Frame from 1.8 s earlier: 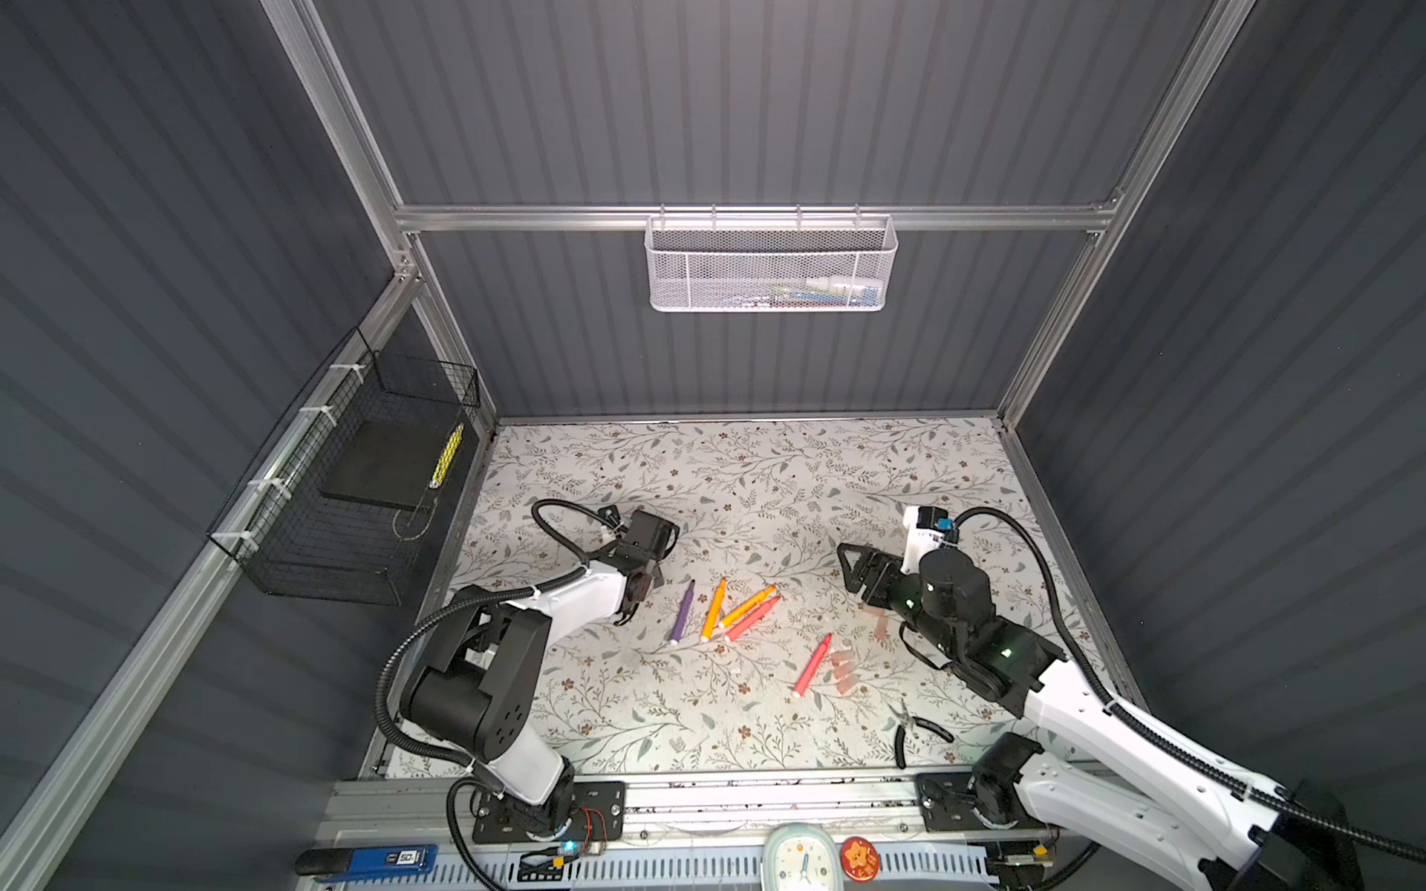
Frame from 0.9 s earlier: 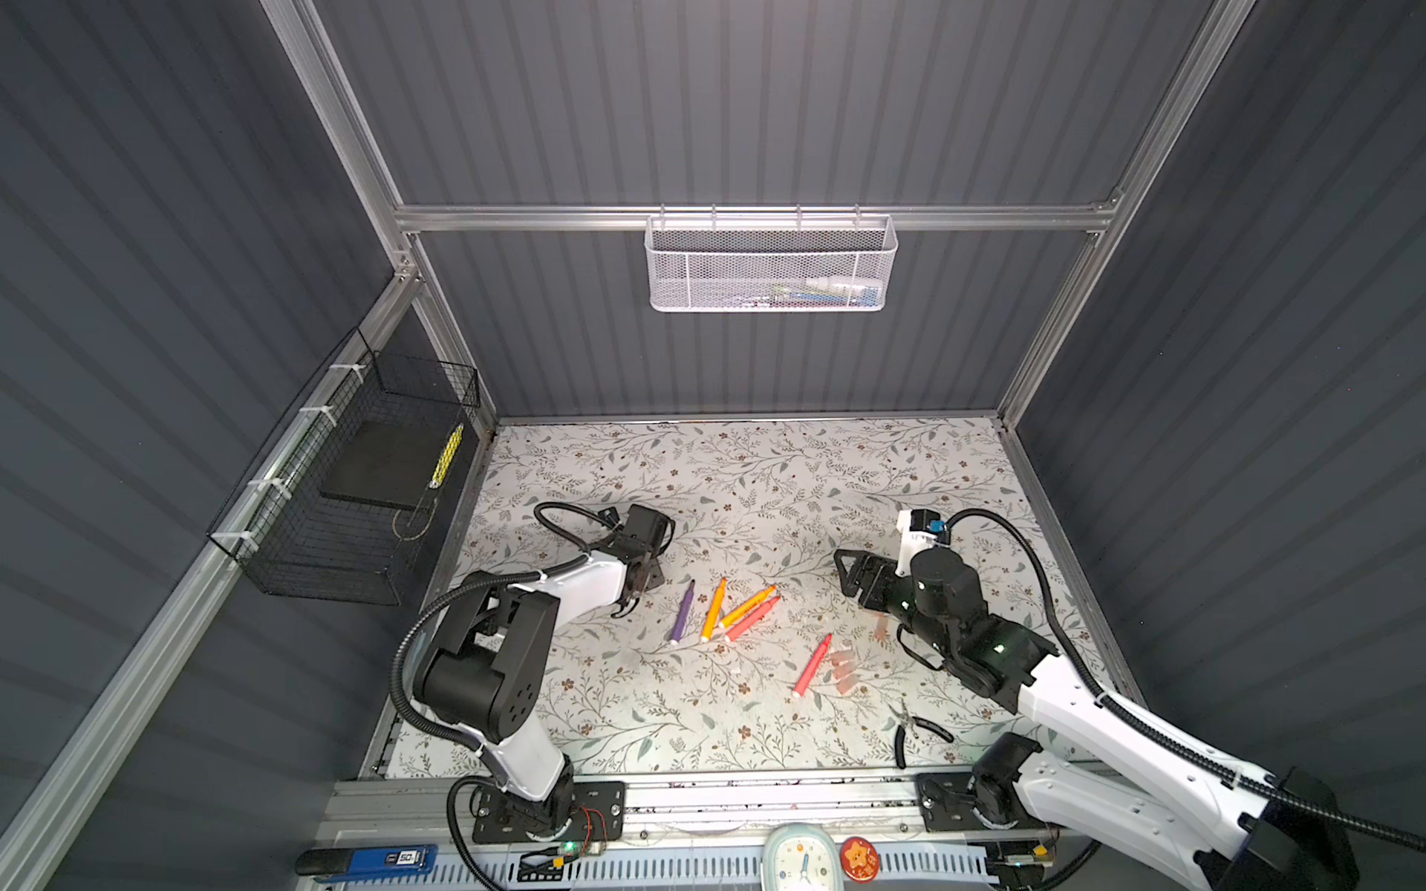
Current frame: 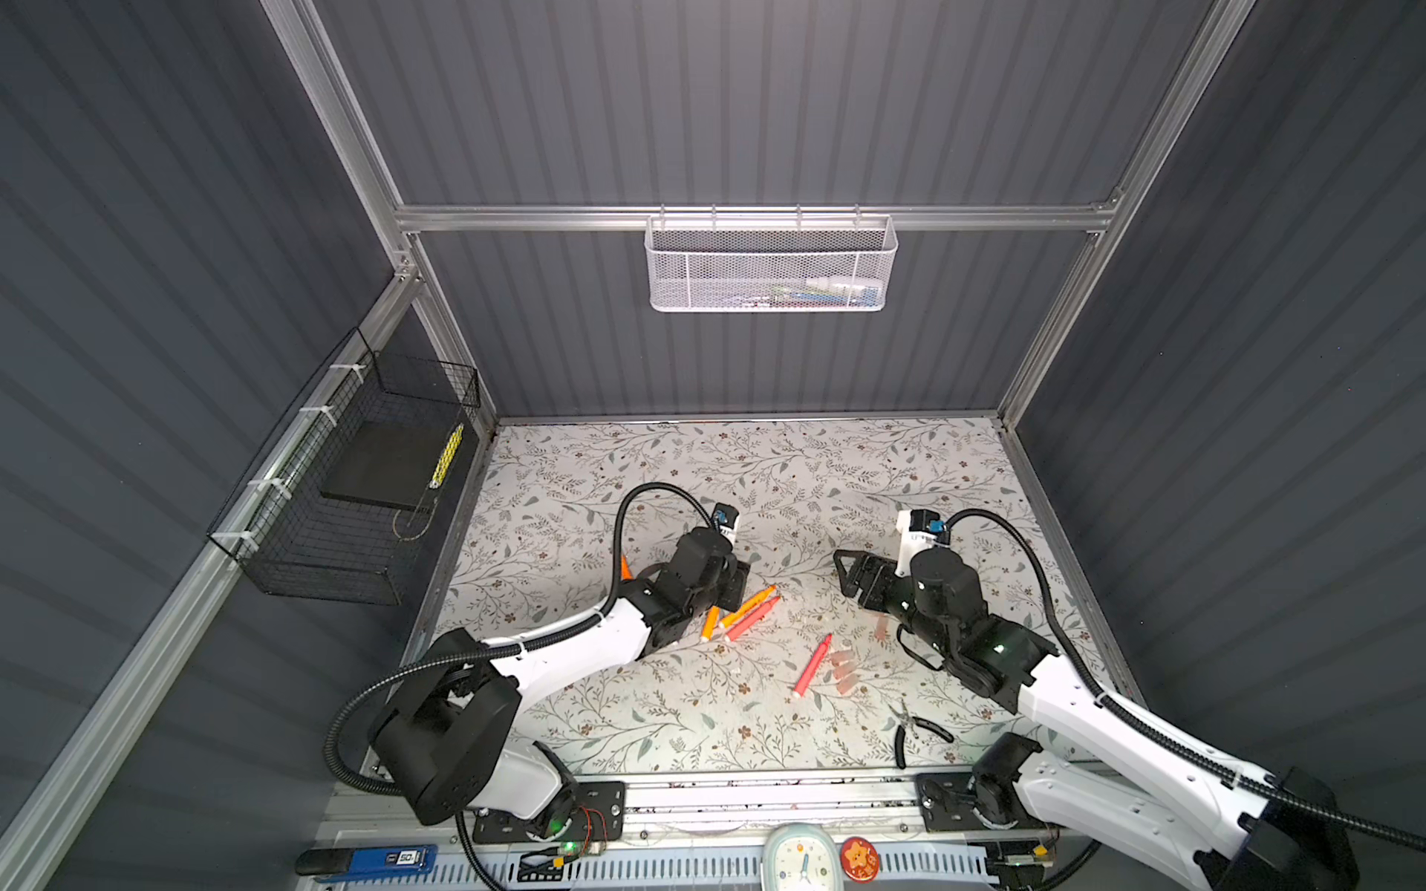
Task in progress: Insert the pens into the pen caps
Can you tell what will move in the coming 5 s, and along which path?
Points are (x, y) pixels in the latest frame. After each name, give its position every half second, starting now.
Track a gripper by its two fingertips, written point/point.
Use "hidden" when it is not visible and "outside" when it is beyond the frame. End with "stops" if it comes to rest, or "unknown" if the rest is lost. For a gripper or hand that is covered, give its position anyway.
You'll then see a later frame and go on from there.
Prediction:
pink pen: (813, 662) (813, 662) (813, 662) (813, 662) hidden hidden (783, 535) (774, 561) (792, 561) (809, 568) (811, 615)
robot's left gripper: (724, 559)/(749, 568) (730, 599)/(754, 610) (773, 660)/(796, 676) (789, 652)/(812, 668) (788, 661)/(811, 677) (792, 663)/(799, 668) (776, 549)/(784, 552) (769, 570)/(776, 574) (784, 573)/(791, 577) (801, 585)/(807, 590) (821, 609)/(826, 615)
robot's right gripper: (836, 553)/(874, 563) (836, 553)/(875, 563) (838, 552)/(876, 562) (839, 551)/(877, 561) (841, 550)/(879, 560) (844, 549)/(882, 559) (852, 555)/(888, 565) (809, 575)/(843, 572) (793, 582)/(825, 582) (802, 567)/(829, 569) (817, 560)/(838, 563)

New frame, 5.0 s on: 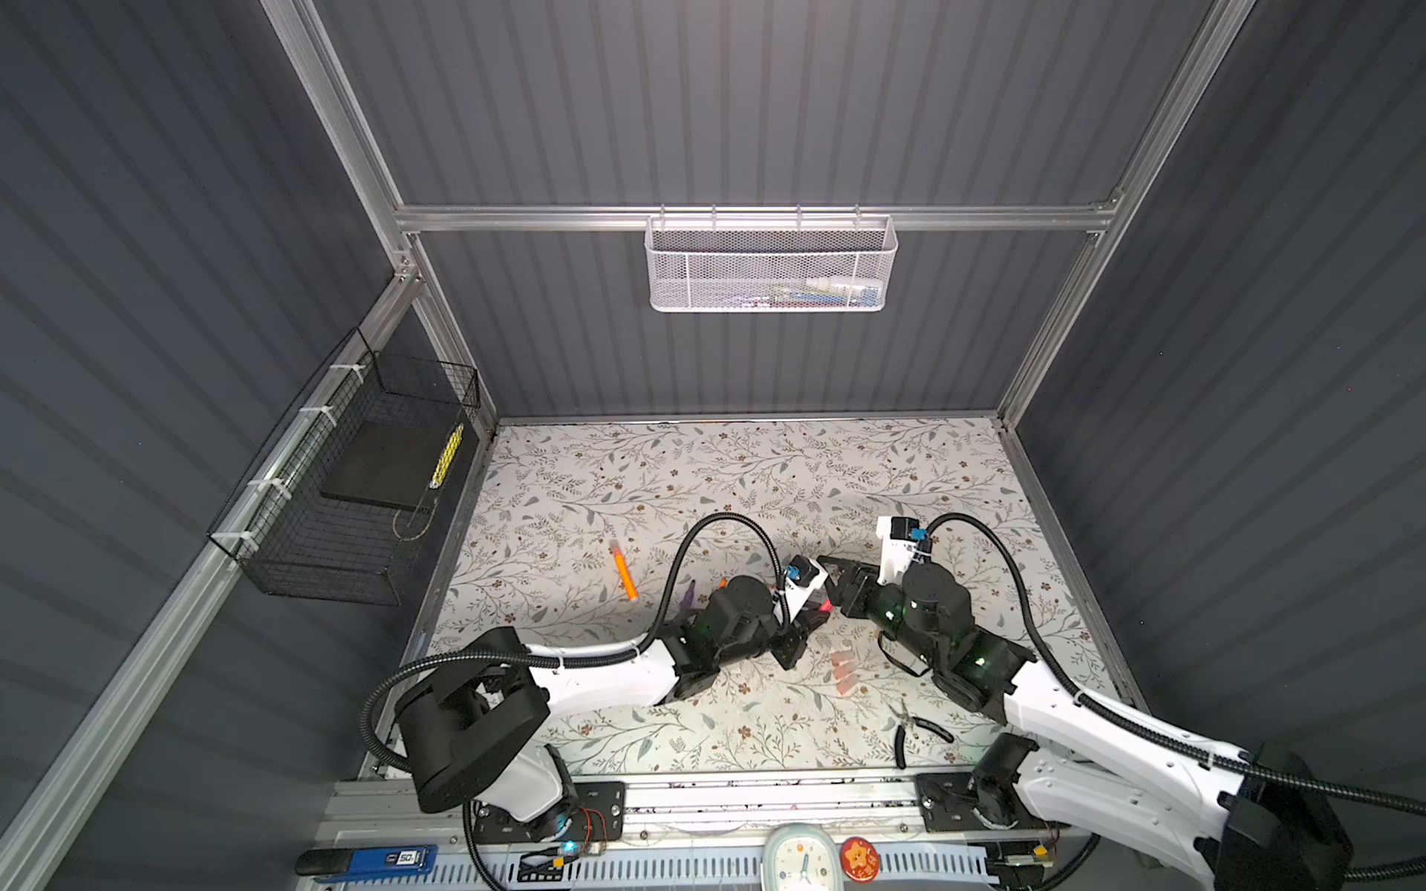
pink pen: (811, 615) (822, 606) (818, 606) (818, 604) (823, 602) (793, 579) (747, 552) stops
robot's left gripper: (821, 609)/(826, 615) (820, 613)/(825, 619) (818, 609)/(828, 621) (816, 605)/(829, 619) (824, 607)/(832, 616) (781, 574)/(788, 578) (753, 564)/(761, 566) stops
robot's right gripper: (817, 560)/(838, 563) (829, 560)/(833, 561) (825, 562)/(829, 563) (817, 565)/(821, 565) (827, 560)/(831, 560) (822, 563)/(856, 568) (854, 565)/(890, 575) (855, 618)/(880, 622) (871, 624)/(891, 629) stops

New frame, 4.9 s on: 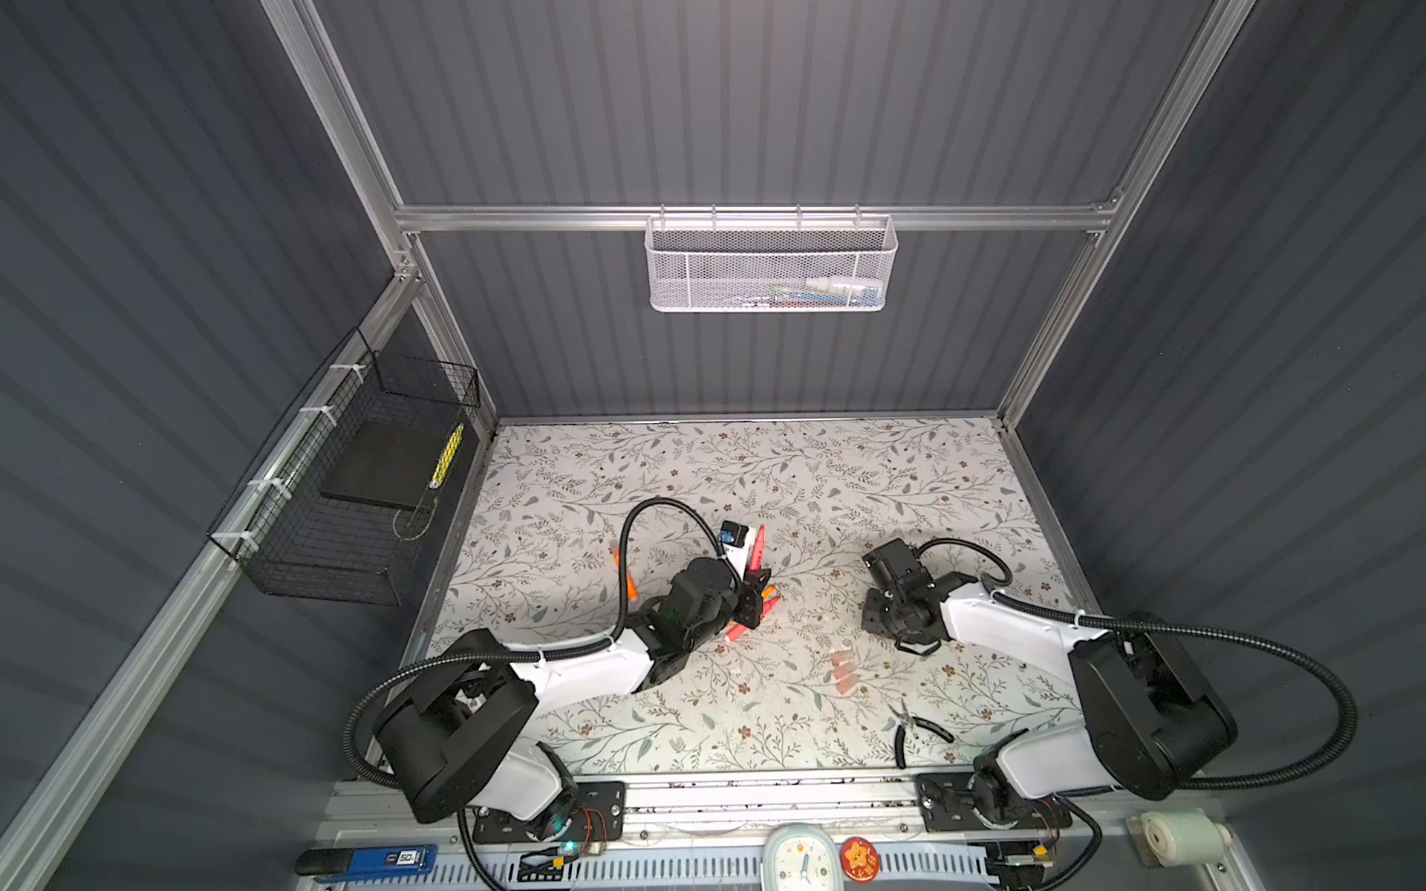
pink pen: (755, 557) (757, 558) (760, 561) (779, 571) (818, 593) (835, 605) (832, 600) (825, 587) stops
translucent pink pen cap: hidden hidden hidden hidden (878, 548) (874, 549) (862, 552) (846, 557) stops
robot's left gripper: (762, 570)/(769, 573) (762, 570)/(769, 573) (765, 572)/(772, 576) (779, 578)/(785, 582) (831, 608)/(837, 613) (840, 619)/(846, 626) (835, 615)/(841, 621) (828, 602)/(834, 608) stops
robot's right gripper: (873, 619)/(891, 623) (877, 621)/(886, 623) (885, 611)/(893, 614) (882, 570)/(889, 573) (875, 531)/(880, 533) (886, 535)/(890, 536) (865, 539)/(869, 541) (852, 542)/(855, 544) (851, 536)/(854, 538) stops

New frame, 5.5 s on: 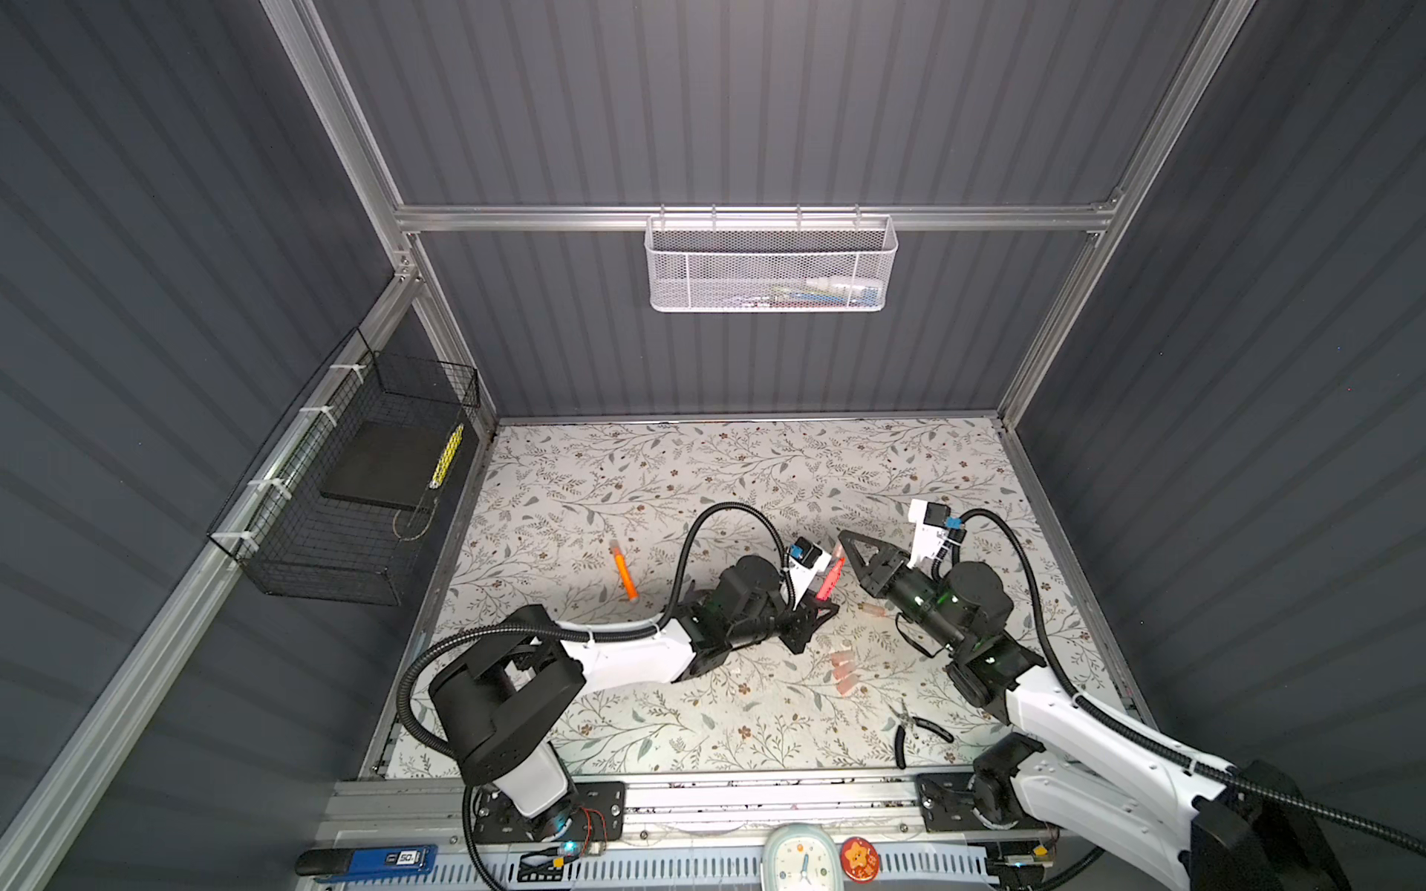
pink pen: (827, 586) (822, 588) (822, 588) (809, 591) (802, 592) (802, 588) (813, 594) (827, 605) (824, 602) (813, 595) (800, 573)
translucent pink pen cap: (838, 552) (840, 555) (834, 557) (819, 565) (811, 566) (812, 556) (826, 564) (843, 583) (839, 580) (828, 572) (816, 551)
robot's left gripper: (830, 603)/(836, 608) (828, 605)/(833, 611) (827, 605)/(833, 610) (813, 605)/(819, 610) (813, 604)/(819, 608) (813, 595)/(819, 600) (830, 608)/(835, 614) (832, 615)/(837, 621) (831, 614)/(837, 621) (819, 607)/(825, 612) (800, 575)/(807, 581)
robot's right gripper: (841, 534)/(845, 535) (846, 537)/(849, 539) (838, 541)/(842, 542) (819, 551)/(823, 552) (810, 556)/(821, 558) (820, 555)/(833, 557) (830, 552)/(845, 552) (837, 550)/(849, 549) (833, 551)/(841, 551) (822, 547)/(826, 547) (808, 521)/(812, 521)

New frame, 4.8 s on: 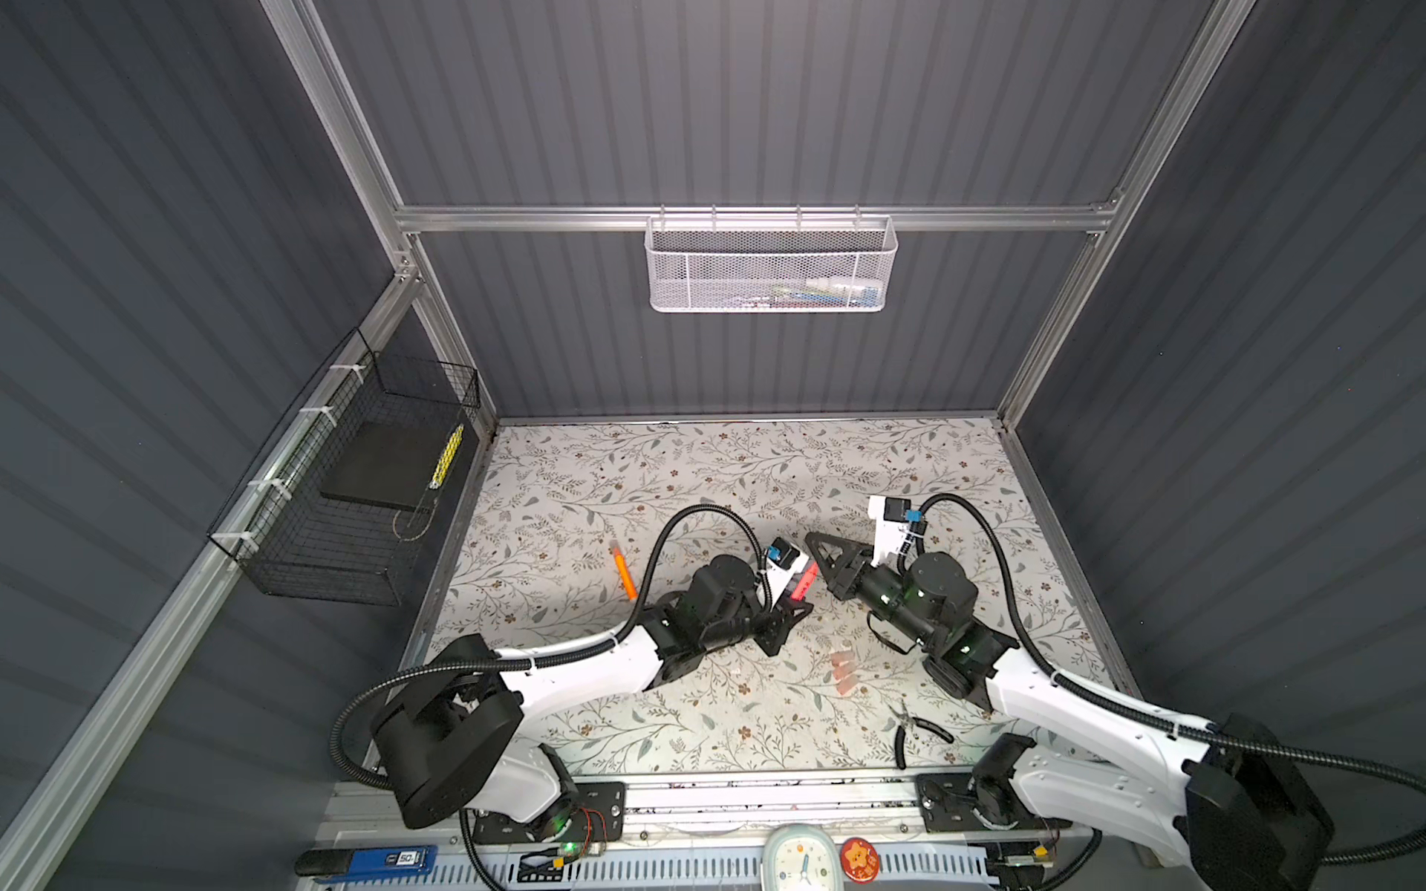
pink pen: (800, 588) (801, 561) hidden hidden hidden hidden (617, 615) stops
robot's left gripper: (802, 597)/(808, 602) (802, 556)/(809, 562) (753, 541)/(761, 546) (645, 582)/(653, 582) (619, 607)/(637, 603) (603, 598)/(642, 587) (569, 594)/(614, 577) (551, 603)/(596, 583) (560, 605)/(603, 587) stops
robot's right gripper: (805, 539)/(809, 539) (814, 504)/(817, 505) (792, 544)/(812, 544) (803, 522)/(840, 531) (747, 470)/(794, 472) (691, 459)/(738, 431) (649, 506)/(674, 455) (648, 521)/(664, 470) (678, 466)/(733, 439) (678, 576)/(710, 576) (673, 607)/(700, 606)

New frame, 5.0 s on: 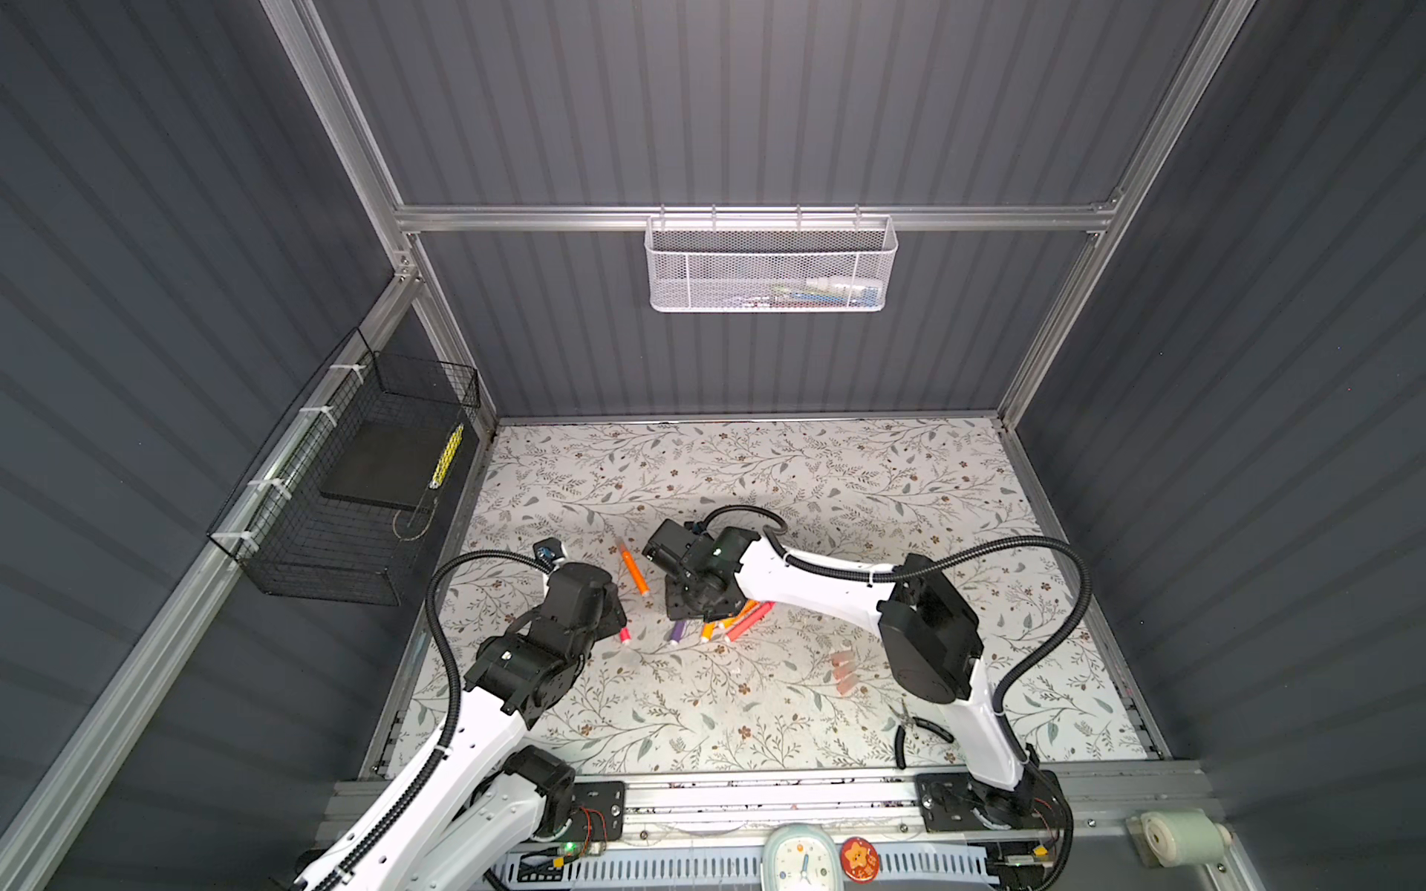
purple pen: (682, 610) (683, 611) (687, 613) (687, 611) (688, 600) (711, 577) (704, 577) (688, 588) (680, 590) stops
robot's left gripper: (566, 606)/(608, 590) (568, 612)/(611, 596) (573, 614)/(615, 599) (578, 615)/(619, 600) (602, 612)/(641, 600) (659, 598)/(685, 597) (683, 602)/(704, 601) (688, 604)/(701, 603) (690, 602)/(701, 601) (693, 602)/(699, 601) (676, 584)/(682, 584)
robot's right gripper: (673, 607)/(700, 606) (677, 610)/(700, 608) (681, 606)/(698, 604) (679, 602)/(688, 602) (673, 580)/(681, 581) (706, 561)/(714, 563) (698, 564)/(704, 565) (682, 579)/(688, 580) (675, 579)/(681, 579) (671, 579)/(679, 580) (748, 551)/(776, 557)

